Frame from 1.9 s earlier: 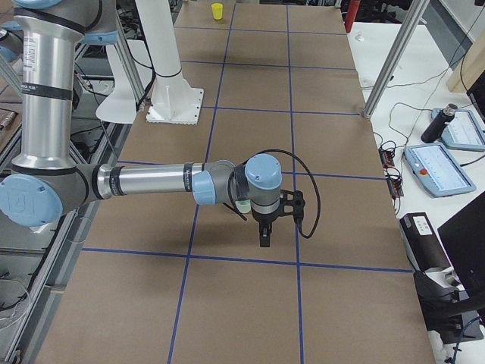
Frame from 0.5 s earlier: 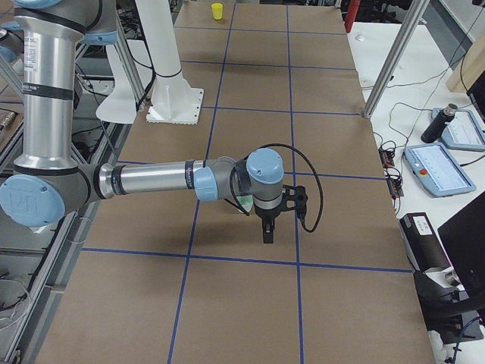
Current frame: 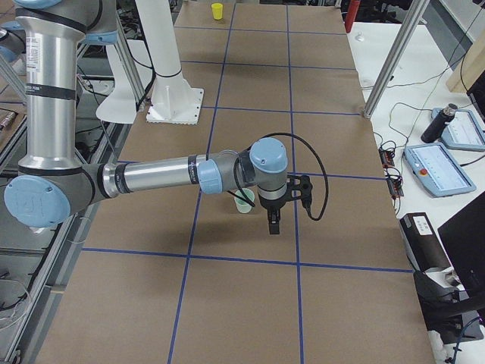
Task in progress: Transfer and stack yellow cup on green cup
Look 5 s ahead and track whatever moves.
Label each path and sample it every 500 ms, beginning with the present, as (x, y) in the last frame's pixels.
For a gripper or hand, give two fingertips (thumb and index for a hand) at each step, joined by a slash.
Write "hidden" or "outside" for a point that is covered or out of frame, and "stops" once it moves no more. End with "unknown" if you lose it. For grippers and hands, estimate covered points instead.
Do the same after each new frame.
human hand: outside outside outside outside outside outside (468, 17)/(471, 24) (463, 17)/(468, 25) (459, 17)/(464, 25) (457, 17)/(462, 26) (456, 17)/(460, 25)
robot's left gripper: outside outside/(263, 1) outside/(259, 0) outside/(256, 4) (243, 2)/(254, 7) (236, 8)/(248, 14) (230, 9)/(243, 13) (221, 8)/(234, 10) (218, 9)/(230, 11) (218, 13)/(230, 14) (217, 13)/(228, 14)
robot's right gripper: (274, 205)/(275, 230) (274, 205)/(274, 231) (271, 203)/(270, 228) (263, 206)/(261, 232) (260, 203)/(258, 229) (258, 200)/(257, 226) (261, 195)/(261, 221) (268, 188)/(269, 213) (270, 183)/(273, 207) stops

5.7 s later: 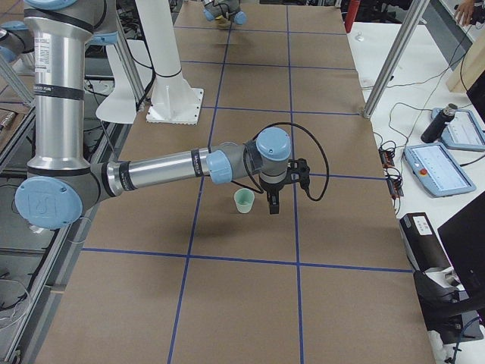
yellow cup: hidden hidden hidden hidden hidden hidden hidden hidden (314, 15) (311, 25) (305, 43)
robot's left gripper: (213, 9)/(224, 9) (212, 10)/(222, 10) (210, 11)/(220, 10) (210, 10)/(219, 9) outside outside outside outside (306, 1)/(312, 7) (316, 32)/(318, 39) (311, 48)/(308, 54)
robot's right gripper: (270, 185)/(273, 209) (270, 185)/(273, 209) (270, 185)/(273, 209) (270, 186)/(273, 210) (270, 186)/(273, 210) (273, 181)/(276, 205) (276, 177)/(279, 201) (274, 177)/(278, 201) (276, 177)/(279, 201) (278, 175)/(281, 199) (284, 167)/(287, 191)

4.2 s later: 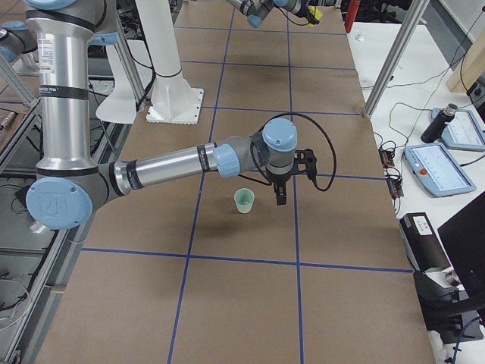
yellow cup: (314, 15) (308, 33) (302, 50) (290, 55) (280, 61) (270, 68) (261, 75) (254, 81) (248, 86) stops
robot's left gripper: (313, 15)/(318, 22) (315, 40)/(315, 47) (306, 54)/(300, 58) (294, 61)/(284, 63) (282, 71)/(272, 72) (271, 81)/(261, 81) (265, 84)/(255, 83) (260, 88)/(249, 86) (258, 90)/(247, 88) (253, 93)/(242, 90) (250, 93)/(239, 91)
robot's right gripper: (277, 176)/(280, 200) (279, 174)/(283, 198) (285, 161)/(288, 185) (286, 146)/(288, 168) (287, 125)/(289, 146) (285, 102)/(286, 121) (274, 88)/(276, 107) (269, 82)/(270, 99) (262, 79)/(263, 97) (259, 80)/(259, 97) (257, 83)/(258, 98)

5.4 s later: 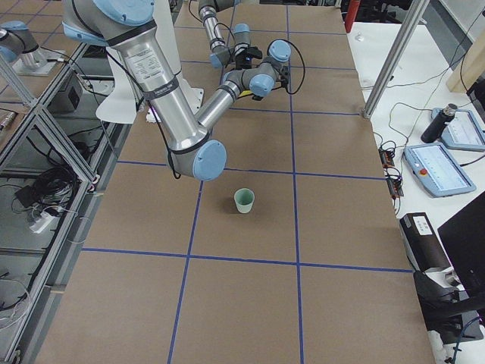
yellow cup: (245, 89) (244, 89) (244, 89) (244, 89) (244, 90) (244, 90) (244, 90) (245, 91) (247, 93) (250, 94) (269, 106)
robot's left gripper: (250, 94)/(239, 91) (250, 94)/(239, 92) (250, 94)/(239, 92) (250, 94)/(239, 92) (251, 94)/(239, 92) (251, 94)/(240, 92) (251, 94)/(239, 92) (251, 95)/(240, 92) (253, 93)/(238, 90) (254, 92)/(240, 89) (262, 89)/(248, 86)
robot's right gripper: (253, 84)/(254, 98) (251, 86)/(252, 99) (251, 89)/(251, 98) (250, 90)/(250, 97) (249, 90)/(249, 96) (248, 92)/(248, 96) (248, 94)/(248, 96) (248, 94)/(248, 96) (248, 94)/(248, 95) (254, 98)/(254, 98) (266, 108)/(266, 109)

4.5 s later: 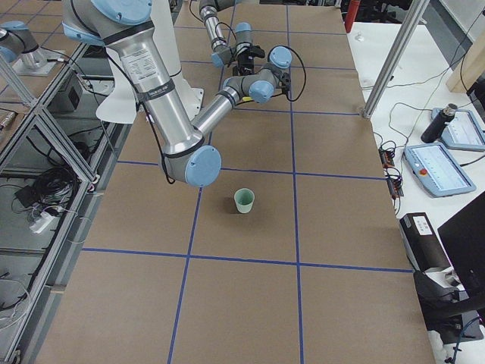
yellow cup: (249, 94) (269, 106) (289, 118) (298, 147) (298, 174) (288, 183) (276, 184) (263, 185) (258, 187) (253, 189) (249, 191)
robot's left gripper: (254, 92)/(240, 89) (261, 89)/(247, 86) (288, 78)/(278, 80) (311, 49)/(304, 57) (314, 27)/(307, 37) (309, 17)/(304, 27) (309, 8)/(304, 18) (308, 7)/(303, 18) (304, 9)/(300, 20) stops
robot's right gripper: (254, 98)/(254, 98) (266, 108)/(266, 109) (292, 119)/(292, 120) (304, 152)/(305, 152) (304, 178)/(305, 179) (288, 186)/(288, 187) (278, 183)/(278, 184) (266, 189)/(266, 190) (259, 190)/(259, 191) (255, 192)/(256, 193) (254, 193)/(254, 194)

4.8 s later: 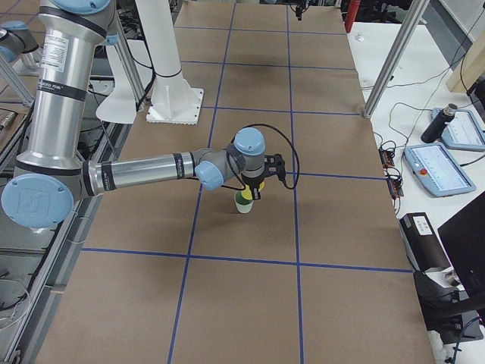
yellow cup: (251, 190) (248, 192) (245, 194) (243, 196) (243, 197) (244, 199) (244, 197) (245, 195) hidden hidden hidden
robot's left gripper: (304, 10)/(299, 20) (304, 9)/(299, 20) (304, 9)/(299, 19) (303, 9)/(299, 20) (305, 3)/(301, 13) outside outside outside stops
robot's right gripper: (255, 193)/(255, 194) (254, 194)/(254, 195) (253, 194)/(253, 195) (252, 187)/(255, 203) (260, 186)/(264, 207) (271, 204)/(272, 228) (280, 221)/(277, 247) (283, 225)/(278, 251) (293, 220)/(286, 246) (288, 224)/(285, 251) (279, 228)/(277, 255)

